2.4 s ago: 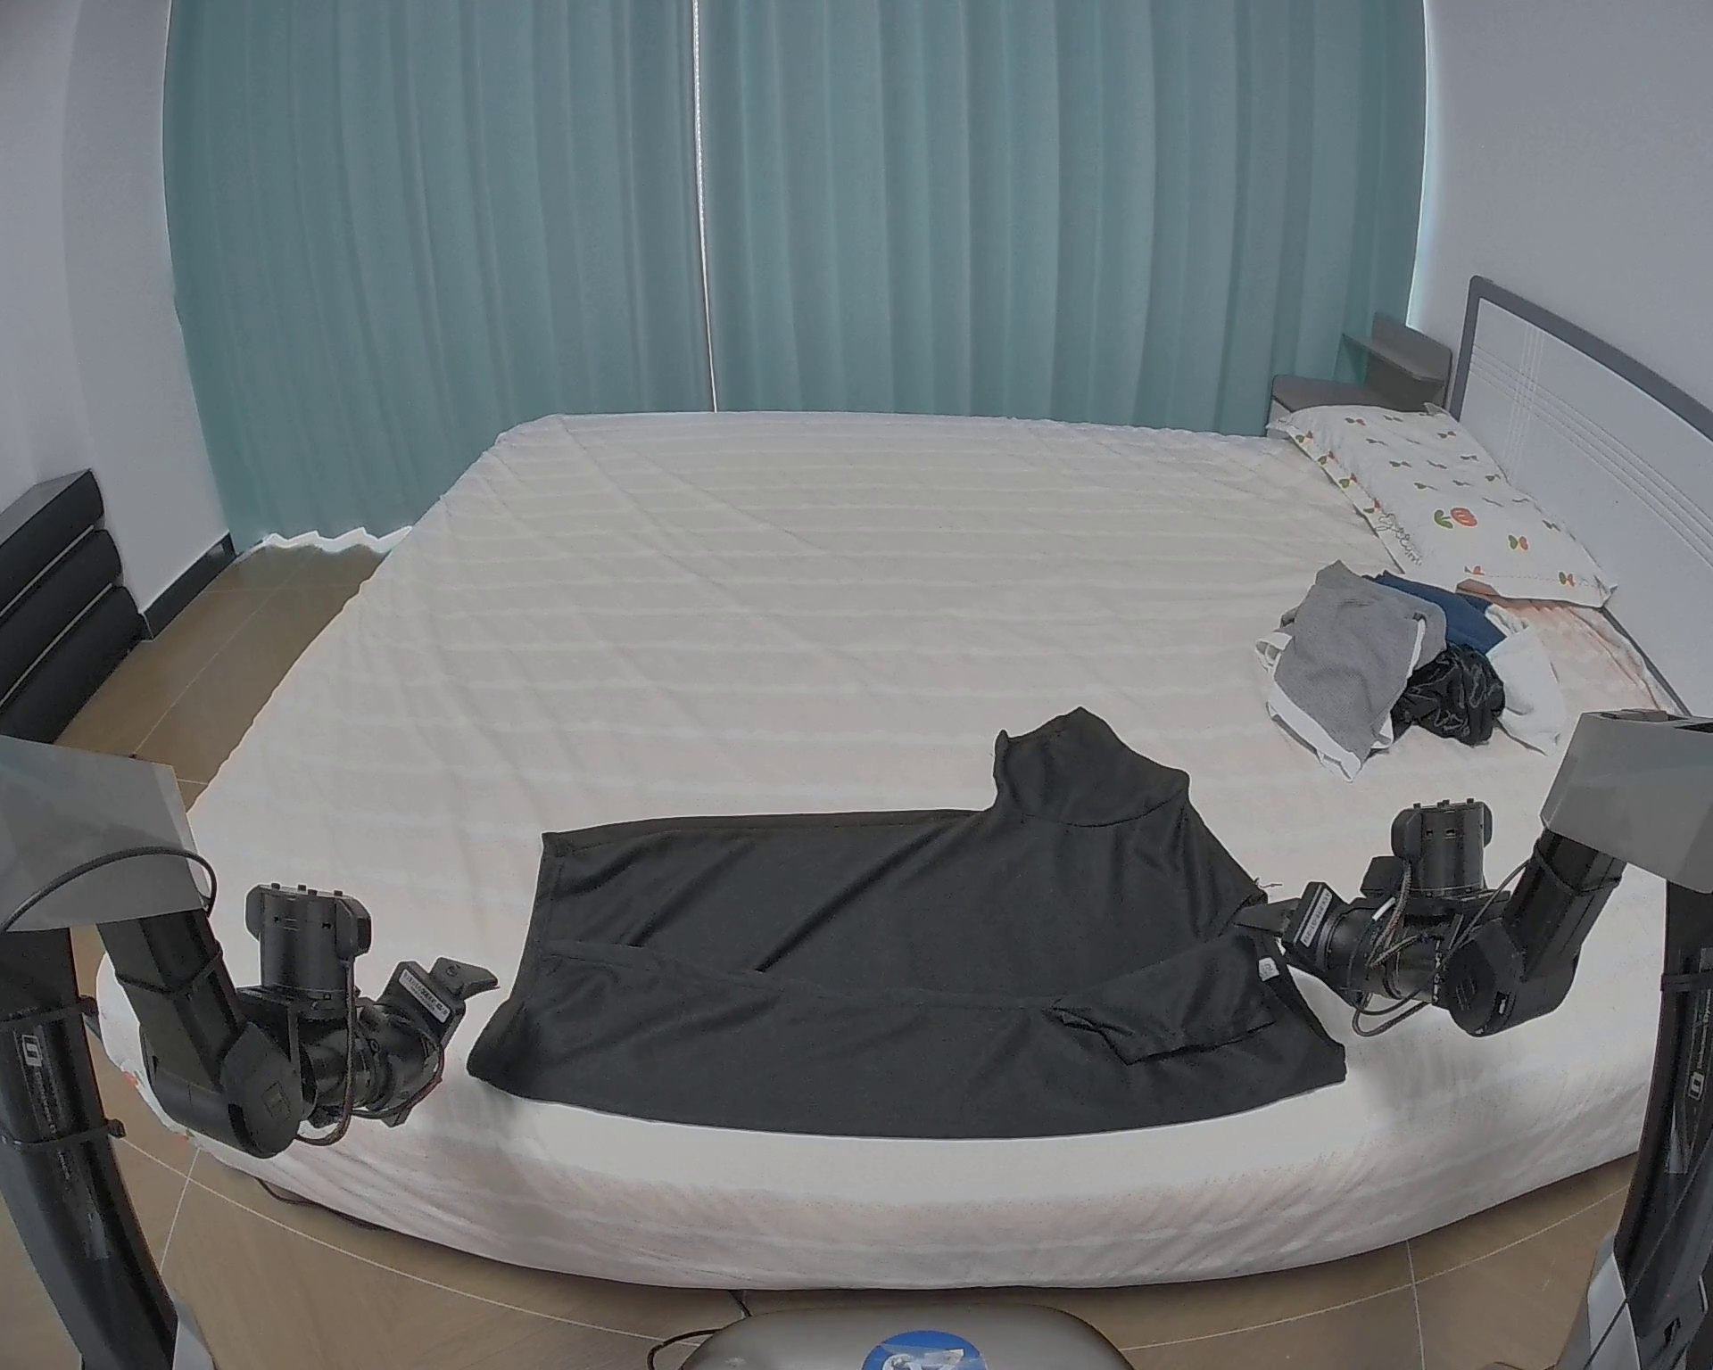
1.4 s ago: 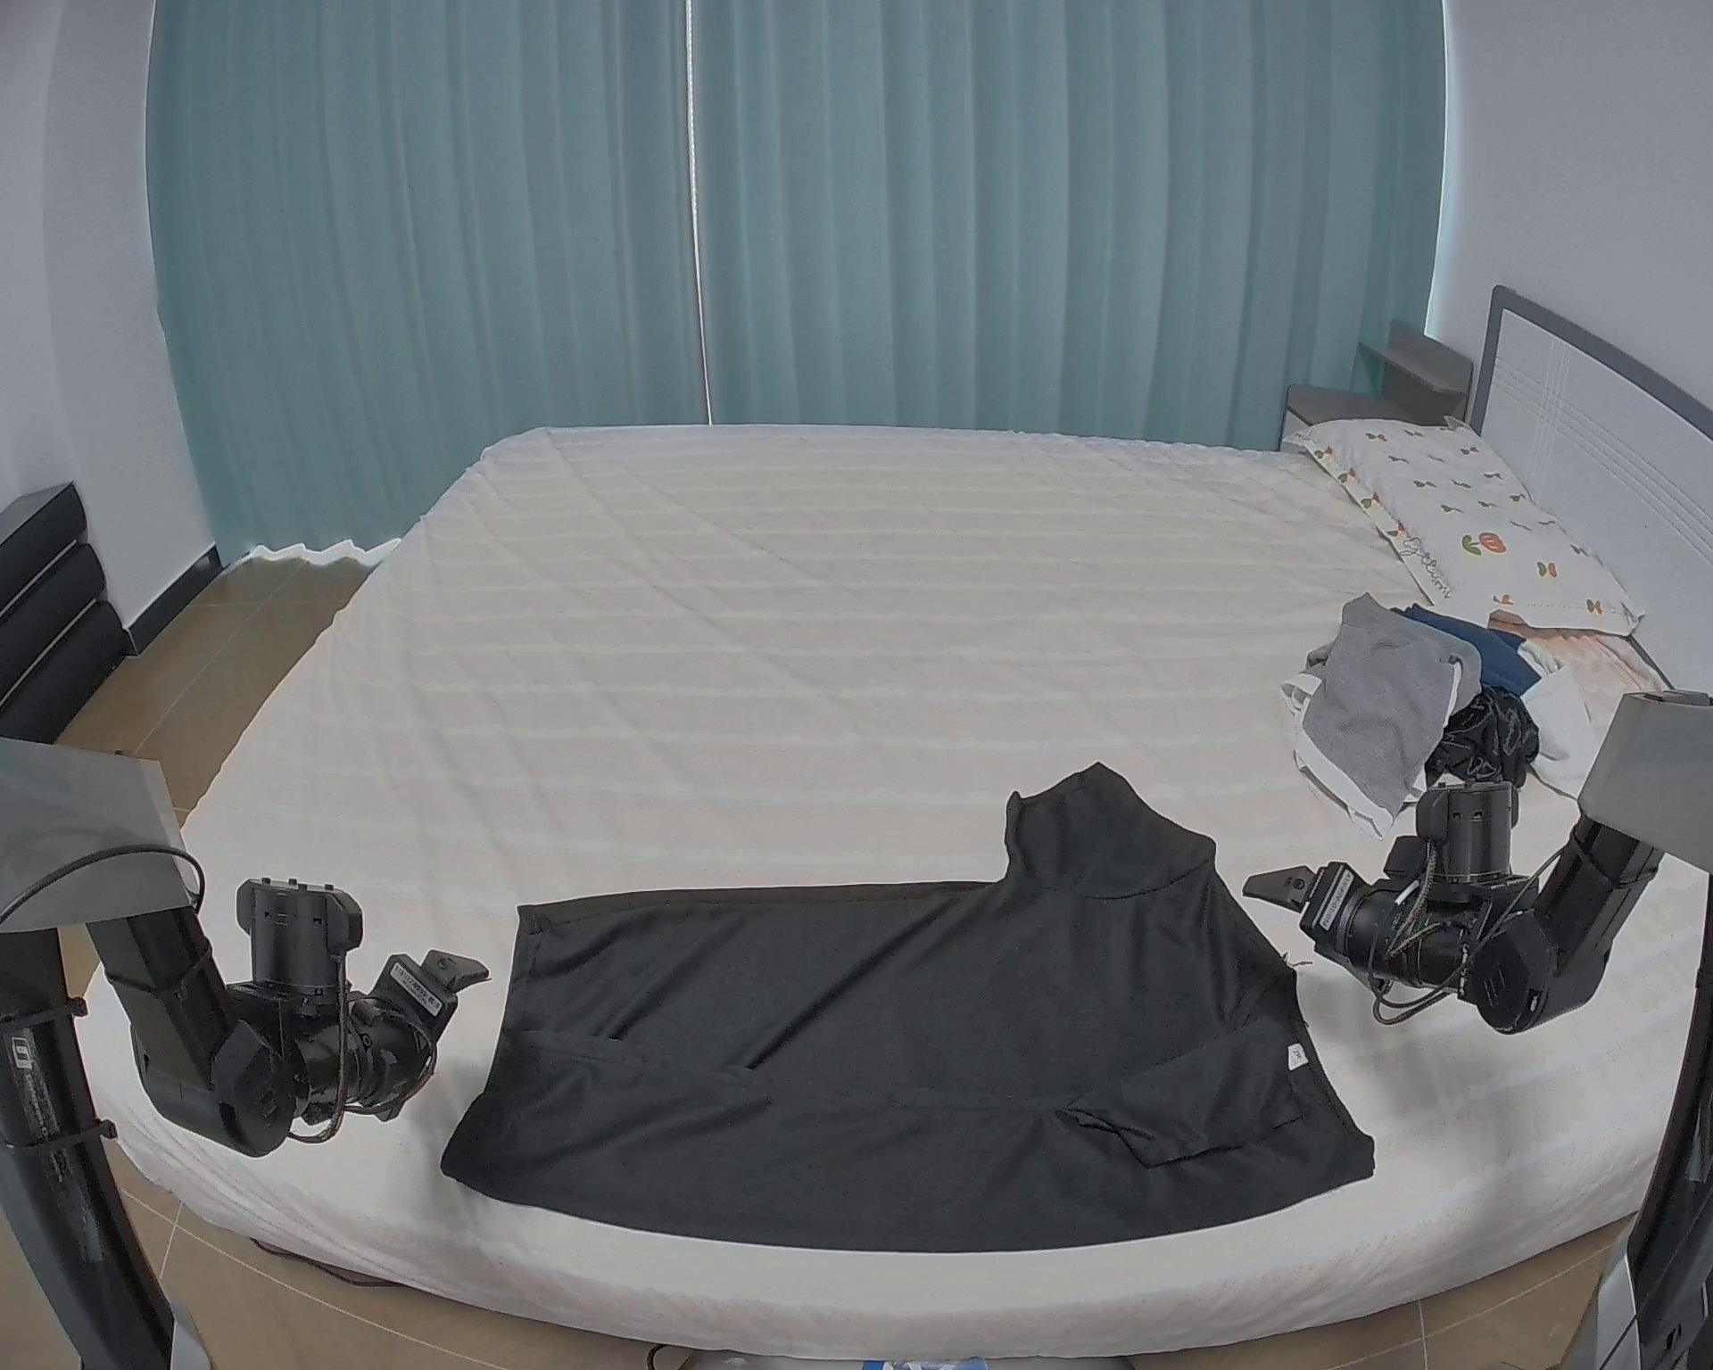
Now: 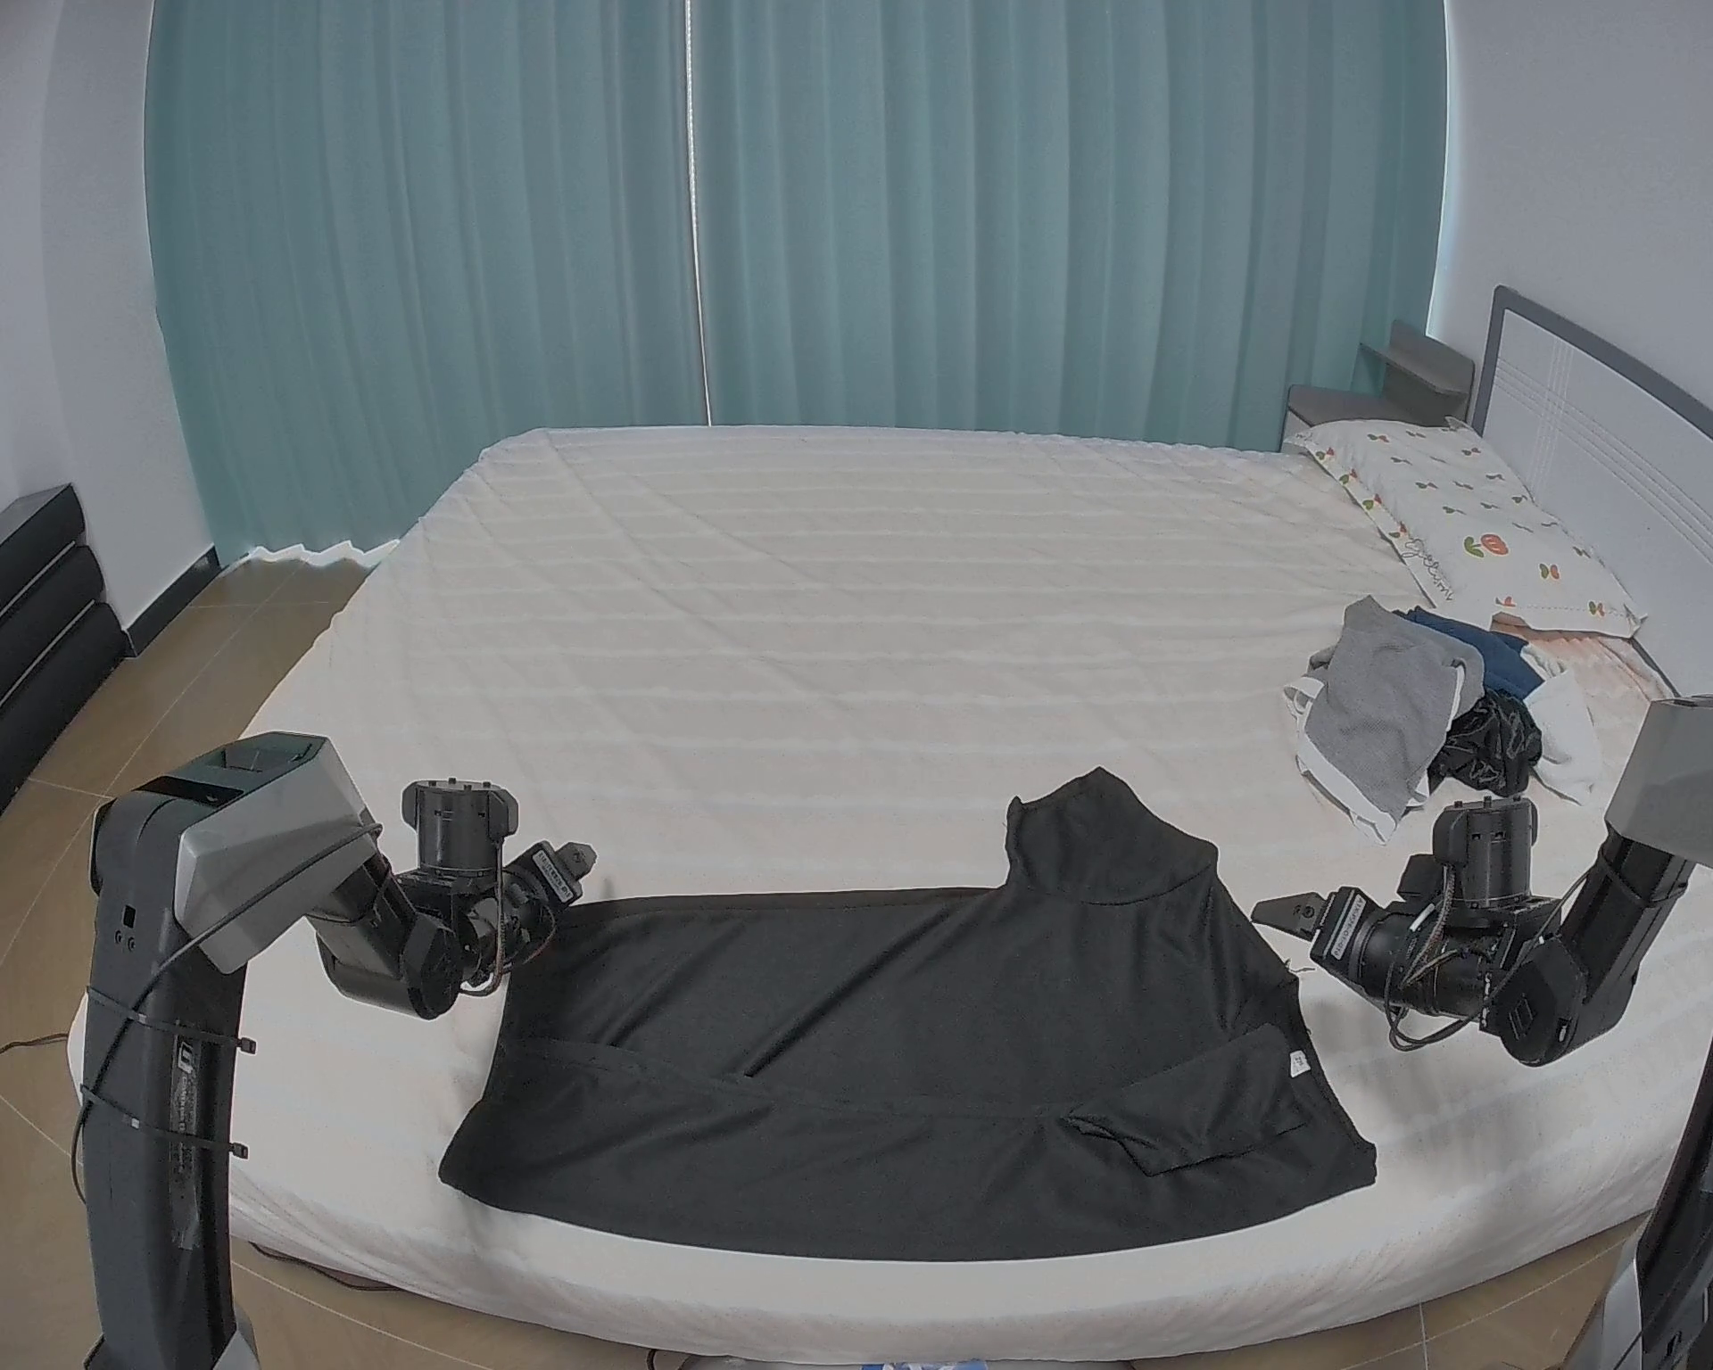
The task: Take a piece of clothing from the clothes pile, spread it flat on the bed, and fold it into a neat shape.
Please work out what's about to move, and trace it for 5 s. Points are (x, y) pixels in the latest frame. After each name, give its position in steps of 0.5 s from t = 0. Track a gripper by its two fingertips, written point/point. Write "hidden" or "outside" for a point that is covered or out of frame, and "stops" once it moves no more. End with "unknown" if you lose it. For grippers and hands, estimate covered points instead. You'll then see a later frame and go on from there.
black T-shirt: (934, 1057) (934, 1057) (934, 1057) (934, 1057) (934, 1057) (931, 1057) (925, 1052) (920, 1052) (918, 1064) (920, 1085) (921, 1098)
robot's left gripper: (509, 911)/(588, 854) (514, 926)/(580, 879) (534, 890)/(539, 886) (520, 882)/(525, 878) (514, 887)/(519, 883) (506, 882)/(510, 878) (491, 863)/(496, 858) (486, 862)/(491, 857) (481, 878)/(486, 875) (484, 926)/(489, 924) (463, 959)/(468, 958)
robot's right gripper: (1260, 905)/(1334, 960) (1256, 890)/(1329, 945) (1209, 836)/(1286, 886) (1166, 827)/(1247, 866) (1173, 823)/(1209, 841) (1199, 813)/(1202, 815) (1216, 782)/(1220, 784) (1225, 802)/(1229, 805) (1246, 839)/(1249, 841) (1260, 878)/(1263, 880) (1274, 935)/(1278, 937)

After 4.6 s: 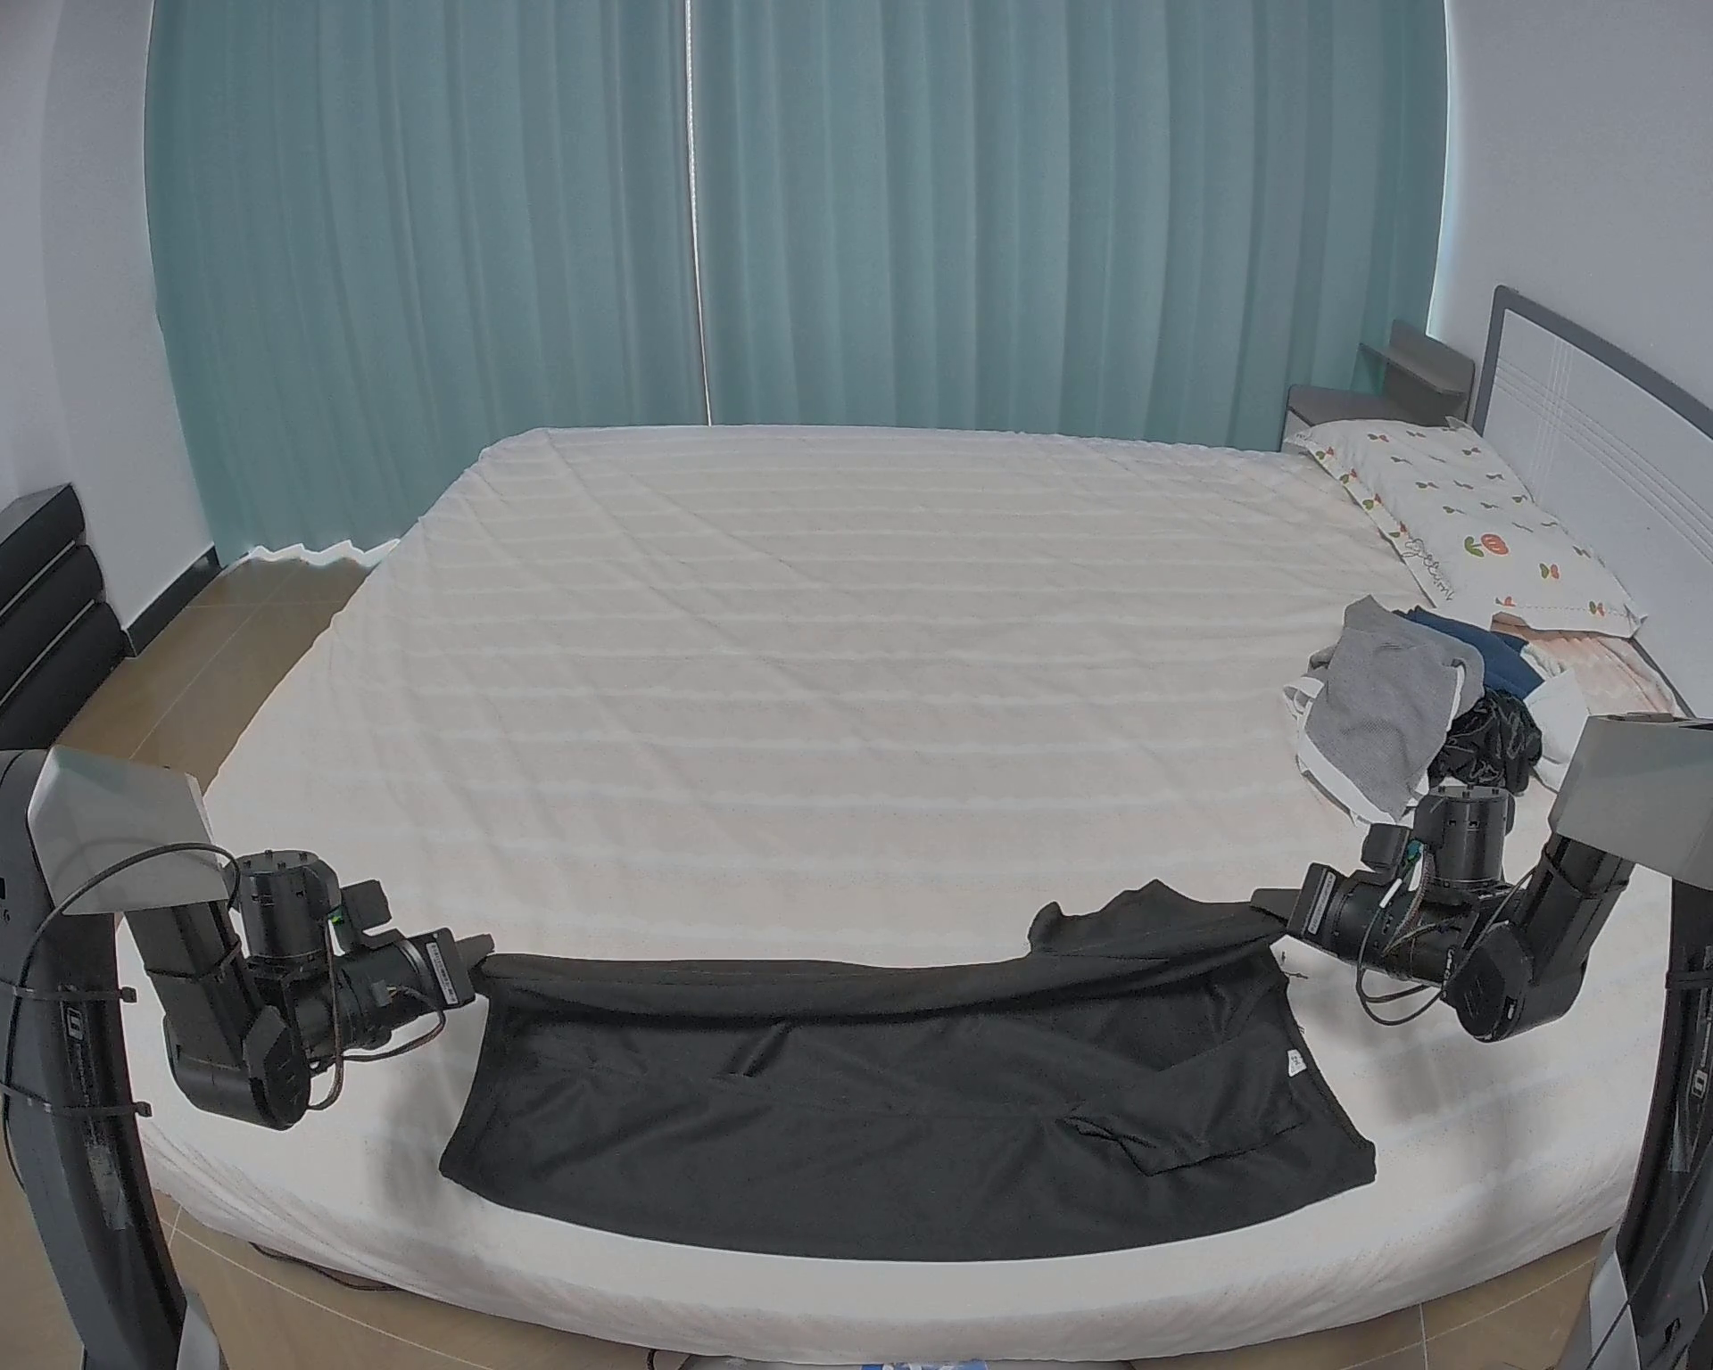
robot's left gripper: (483, 939)/(488, 938) (463, 967)/(468, 967) (474, 1038)/(480, 1040) (480, 1060)/(485, 1061) (490, 1069)/(496, 1070) (455, 1050)/(537, 1074) (439, 981)/(513, 963) (471, 1020)/(553, 987) (475, 1010)/(558, 978) (512, 999)/(516, 998) (498, 977)/(503, 975)
robot's right gripper: (1262, 888)/(1266, 890) (1273, 945)/(1277, 946) (1271, 1007)/(1274, 1007) (1268, 1024)/(1272, 1024) (1242, 1028)/(1286, 1025) (1233, 993)/(1308, 996) (1241, 940)/(1312, 963) (1240, 946)/(1311, 973) (1238, 942)/(1307, 976) (1241, 968)/(1275, 984) (1269, 939)/(1272, 941)

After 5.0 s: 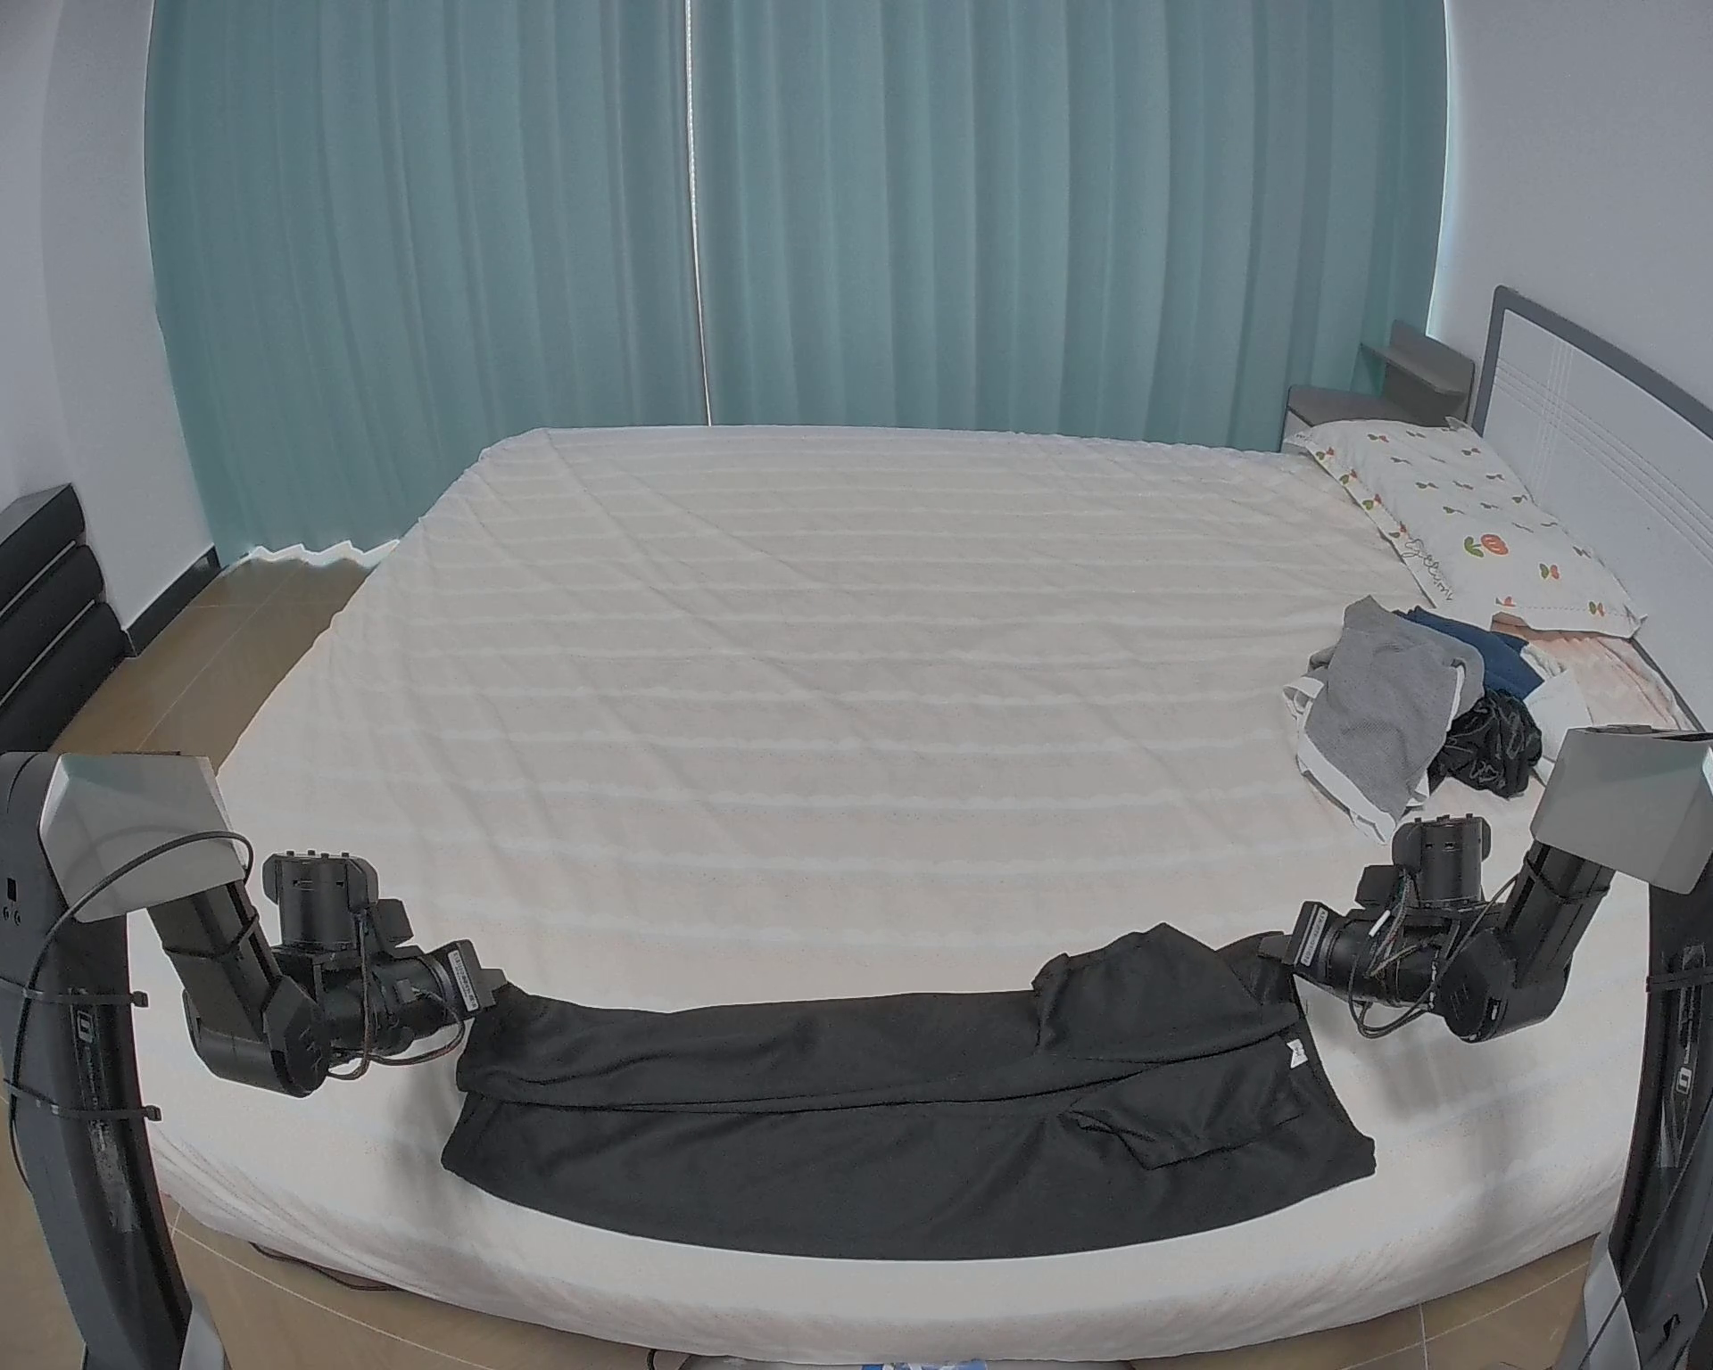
black T-shirt: (926, 1105) (926, 1097) (926, 1092) (928, 1074) (929, 1060) (929, 1060) (929, 1060) (929, 1060) (929, 1060) (927, 1038) (926, 1024)
robot's left gripper: (498, 977)/(503, 975) (495, 972)/(499, 970) (495, 956)/(500, 954) (500, 941)/(505, 938) (487, 948)/(532, 921) (462, 951)/(538, 900) (456, 966)/(536, 911) (444, 1058)/(532, 1003) (462, 1108)/(554, 1060) (468, 1110)/(561, 1061) (475, 1087)/(566, 1039)
robot's right gripper: (1269, 939)/(1272, 941) (1277, 918)/(1281, 920) (1278, 903)/(1282, 905) (1280, 892)/(1284, 894) (1258, 891)/(1296, 915) (1273, 852)/(1339, 901) (1270, 937)/(1334, 1010) (1288, 975)/(1356, 1048) (1291, 988)/(1357, 1060) (1286, 1002)/(1354, 1071) (1283, 1006)/(1351, 1074)

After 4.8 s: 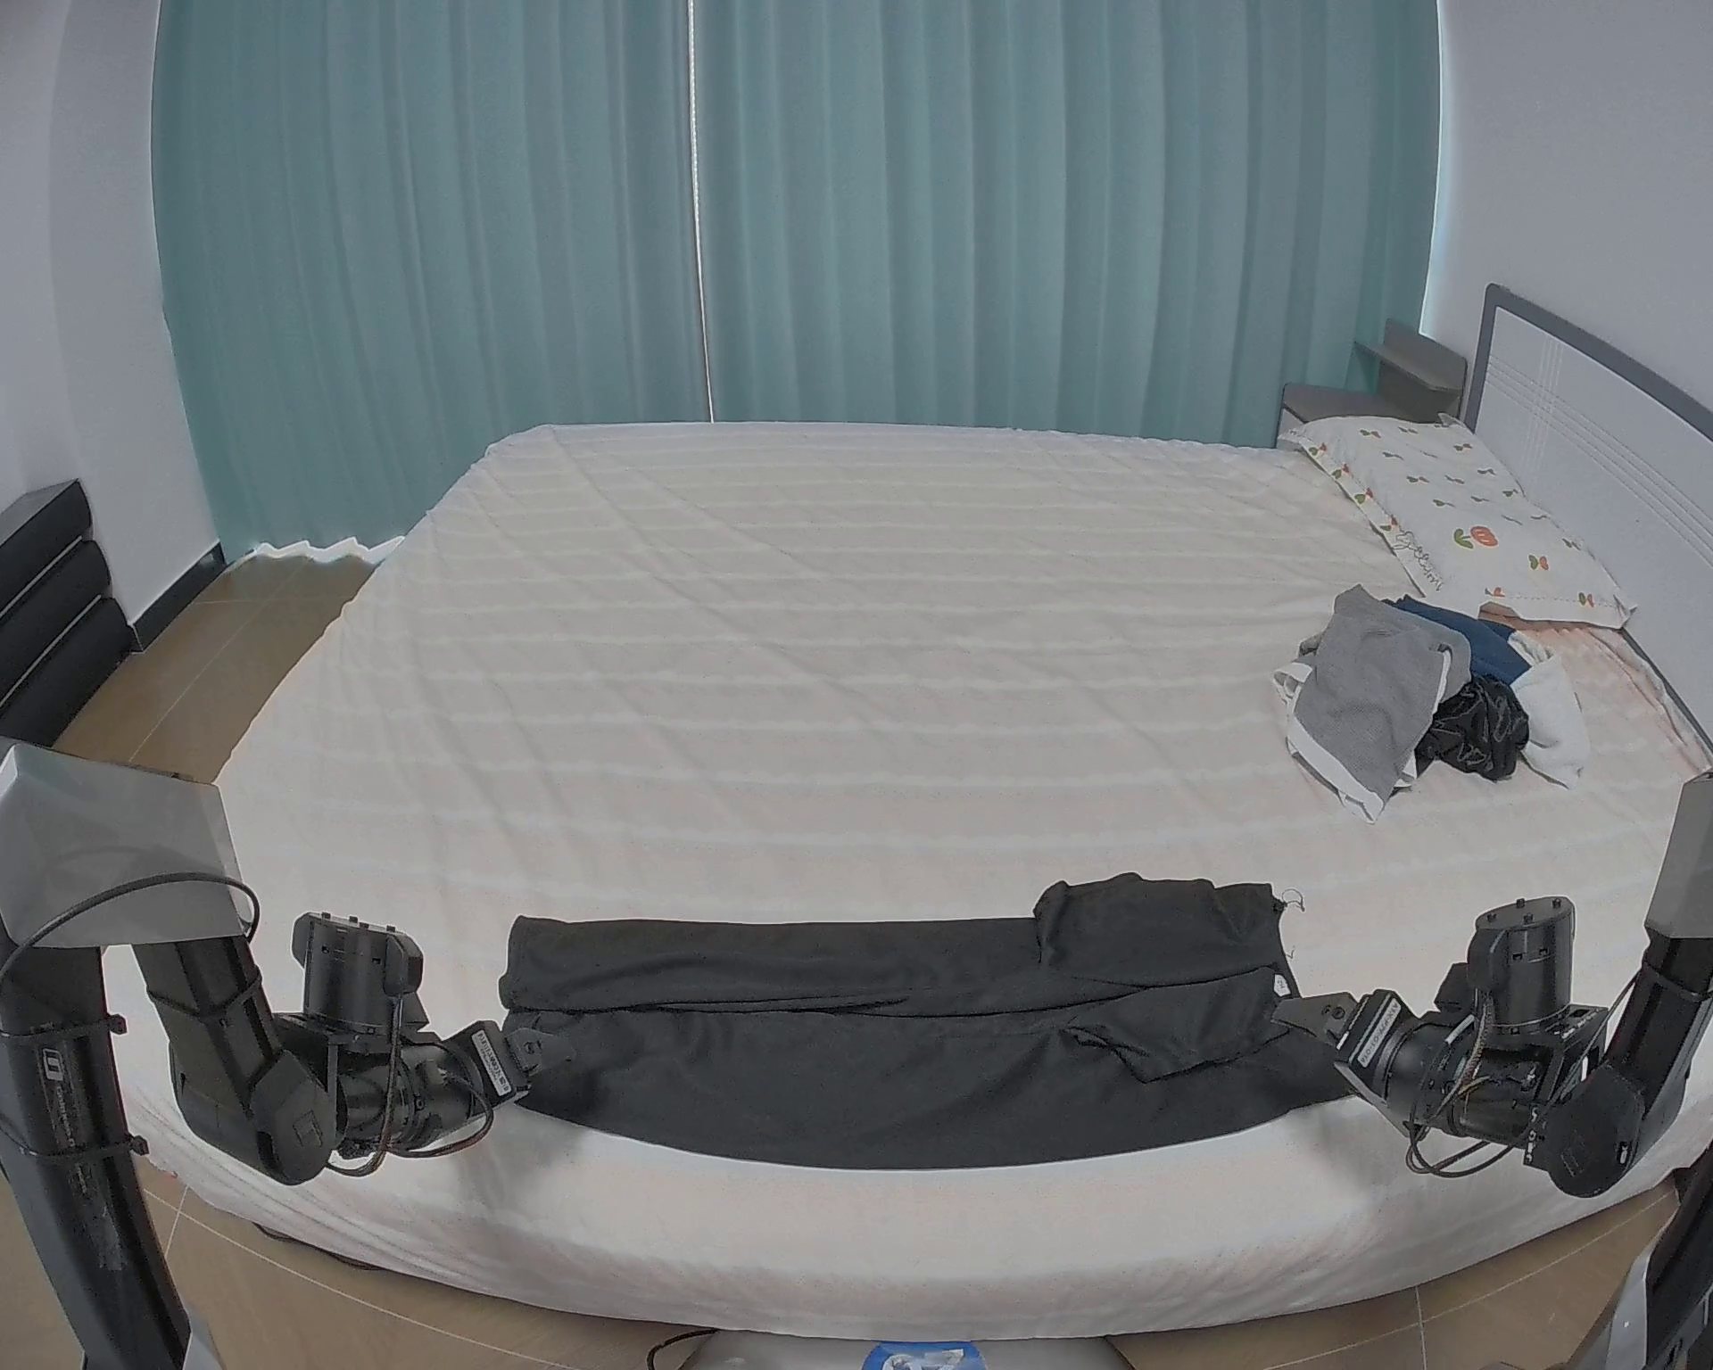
robot's left gripper: (475, 1098)/(567, 1049) (478, 1091)/(570, 1043) (481, 1072)/(559, 1031) (486, 1084)/(492, 1081) (438, 1091)/(521, 1055) (445, 1036)/(520, 964) (469, 1030)/(535, 949) stops
robot's right gripper: (1285, 1004)/(1353, 1073) (1280, 1005)/(1348, 1073) (1277, 1007)/(1344, 1074) (1279, 1009)/(1346, 1077) (1279, 1010)/(1346, 1078) (1272, 1003)/(1339, 1071) (1205, 959)/(1269, 1037) (1152, 988)/(1219, 1063) (1136, 976)/(1204, 1049) (1169, 1017)/(1173, 1021) (1180, 1012)/(1183, 1016)

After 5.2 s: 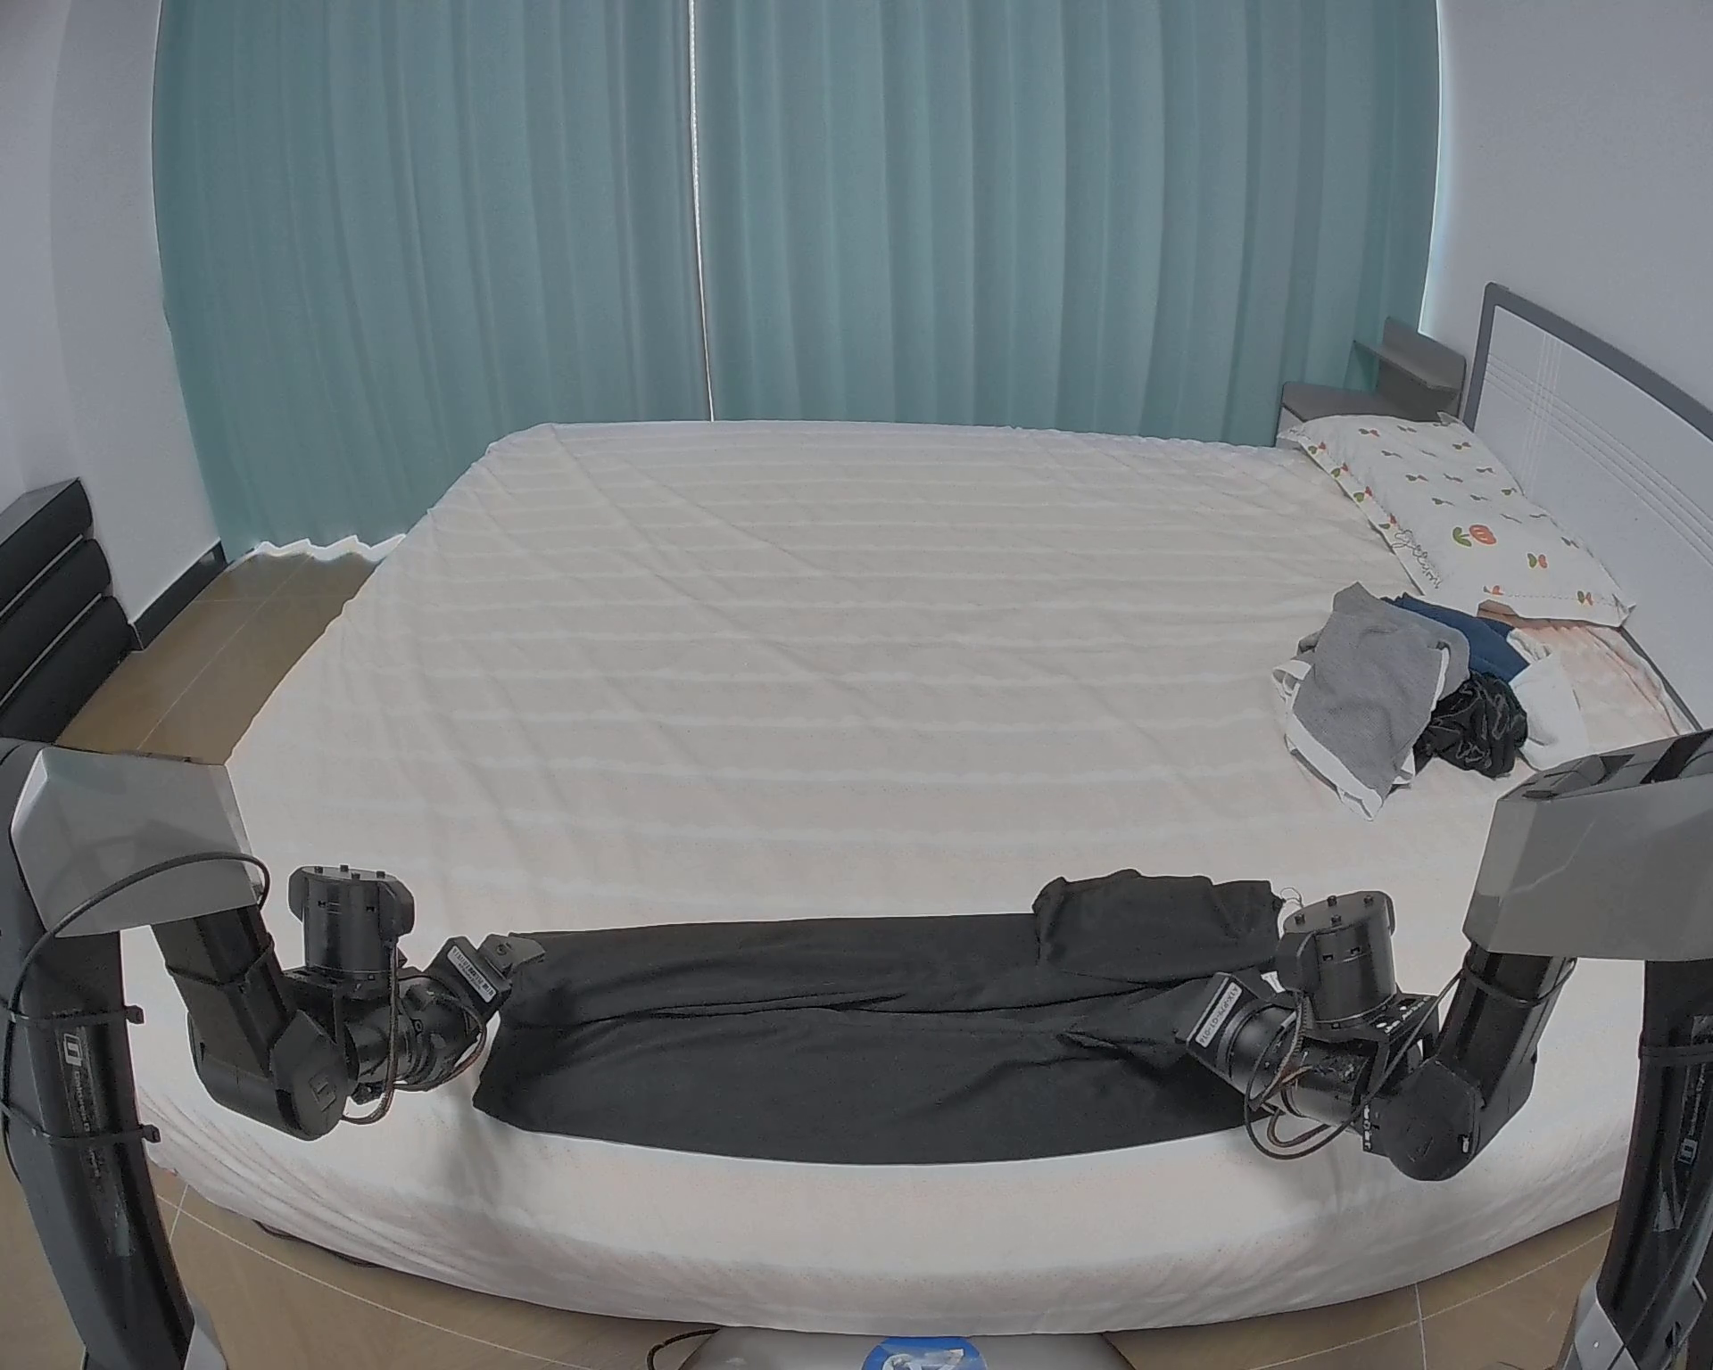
robot's right gripper: (1185, 1014)/(1190, 1017) (1186, 1054)/(1191, 1056) (1158, 1031)/(1247, 1081) (1224, 1015)/(1305, 1069) (1233, 1017)/(1301, 1063) (1292, 1047)/(1296, 1049) (1262, 1032)/(1329, 1072) (1233, 1023)/(1304, 1062) (1269, 1065)/(1273, 1067) (1295, 1069)/(1299, 1071) (1274, 1038)/(1355, 1077)

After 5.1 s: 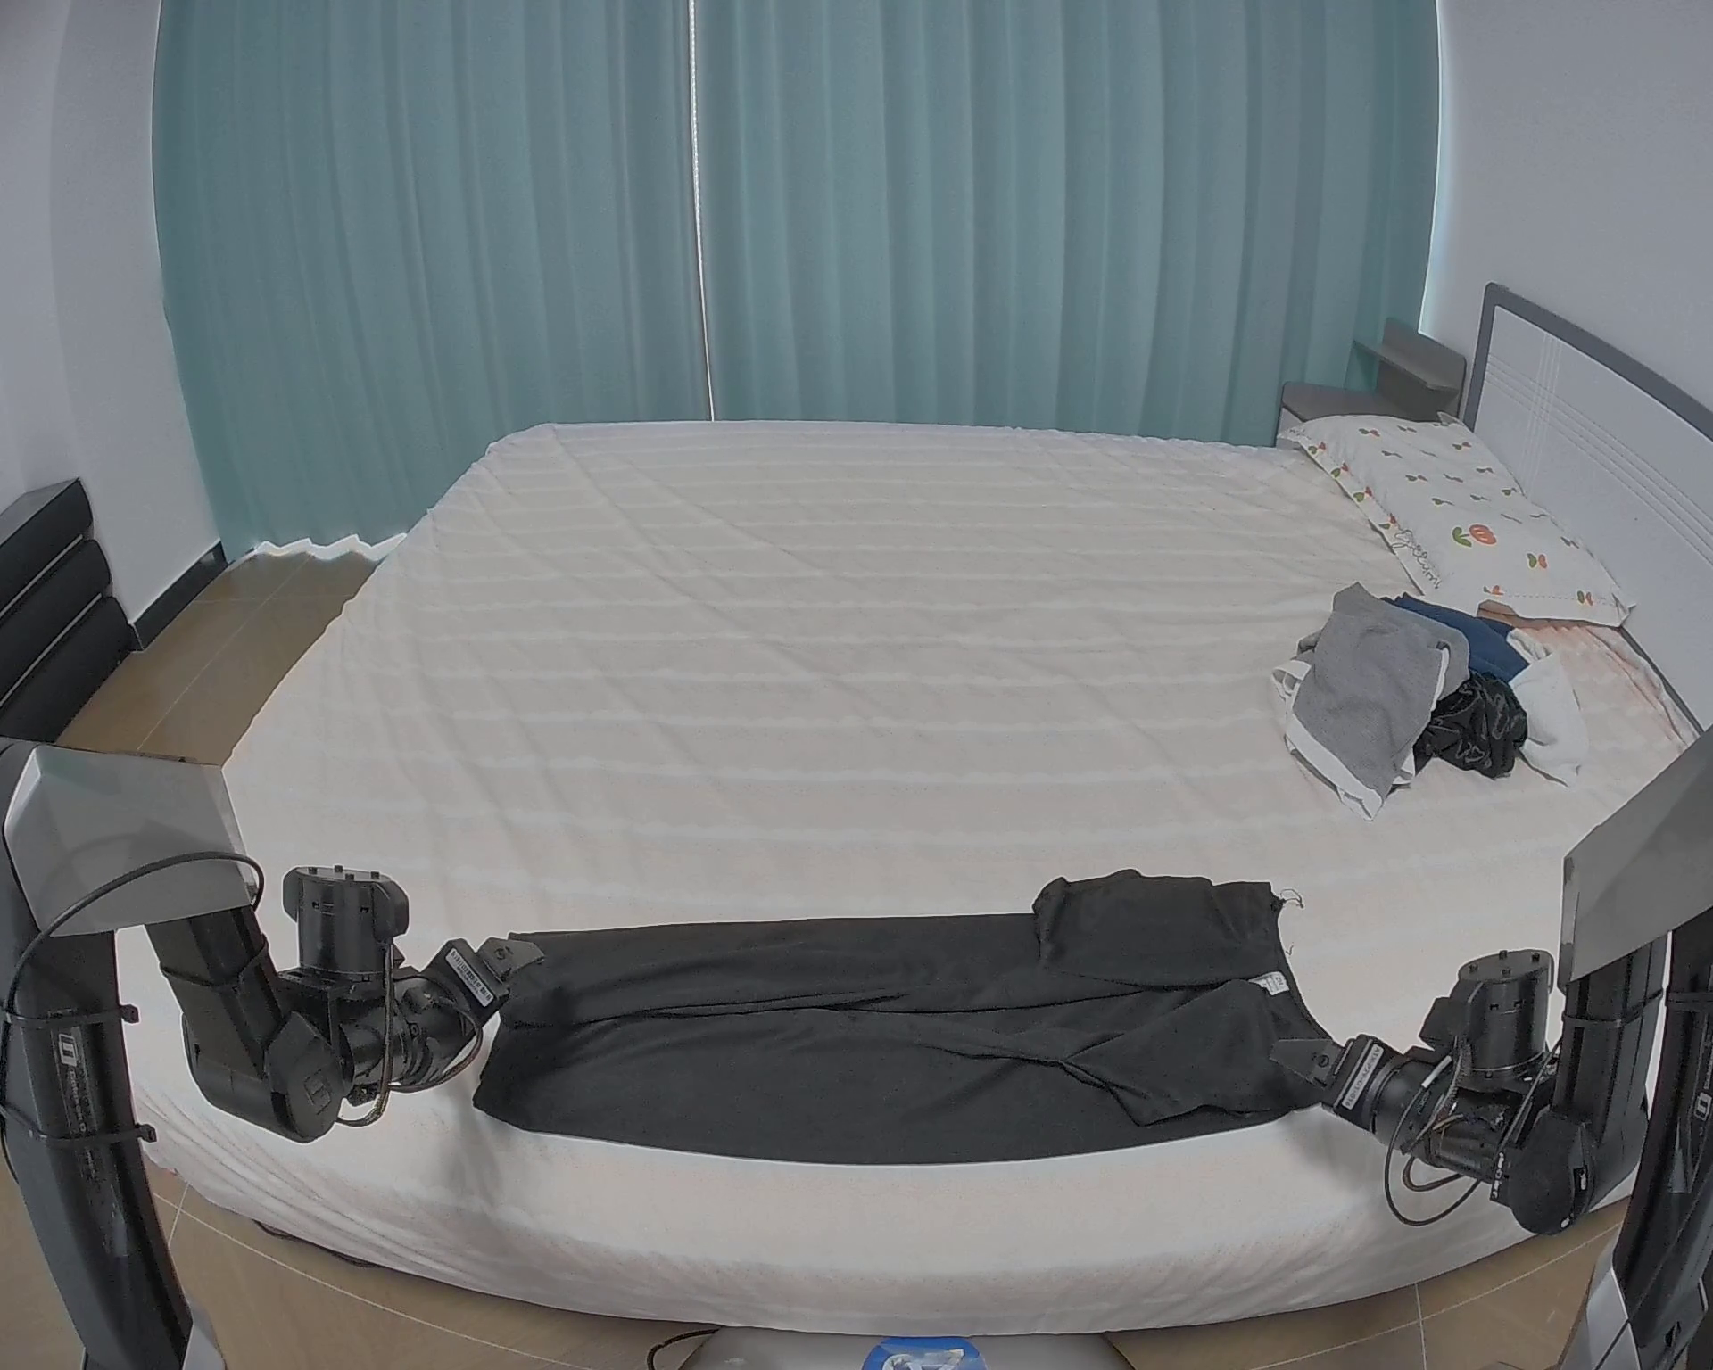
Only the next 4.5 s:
black T-shirt: (923, 1027) (923, 1054) (923, 1065) (923, 1065) (923, 1065) (923, 1065) (923, 1067) (921, 1068) (921, 1065) (921, 1036)
robot's left gripper: (466, 1029)/(535, 953) (460, 1024)/(536, 957) (489, 1039)/(578, 996) (500, 1053)/(589, 1013) (483, 1044)/(572, 1006) (525, 1026)/(537, 1021) (517, 1030)/(523, 1027) stops

